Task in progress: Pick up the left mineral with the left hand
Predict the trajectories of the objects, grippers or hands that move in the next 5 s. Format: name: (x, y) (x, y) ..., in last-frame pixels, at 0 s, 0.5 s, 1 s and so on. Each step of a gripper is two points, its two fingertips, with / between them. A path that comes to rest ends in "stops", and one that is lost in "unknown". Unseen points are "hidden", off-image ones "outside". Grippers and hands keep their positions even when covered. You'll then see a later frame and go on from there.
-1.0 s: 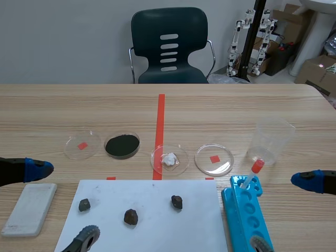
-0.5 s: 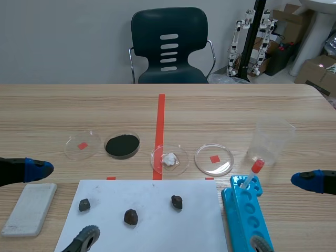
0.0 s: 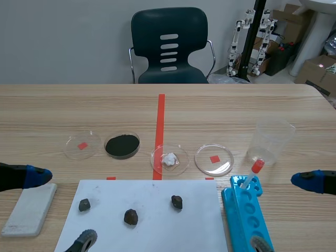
robot's left gripper: (48, 178)/(87, 224) (65, 168)/(115, 181) (62, 175)/(115, 168) (76, 195)/(123, 185) (67, 196)/(114, 189) (65, 202)/(111, 198) (65, 202)/(111, 198) (64, 203)/(111, 199) (76, 202)/(100, 200) (83, 201)/(92, 201) (84, 201)/(92, 200)

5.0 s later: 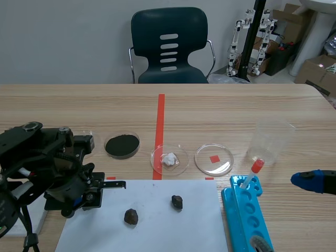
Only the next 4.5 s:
small gray mineral: (86, 205) (84, 189) (83, 174) (81, 161) (81, 158) stops
robot's left gripper: (84, 201)/(92, 200) (65, 171)/(73, 170) (80, 159)/(88, 161) (67, 166)/(77, 173) (67, 160)/(77, 167) stops

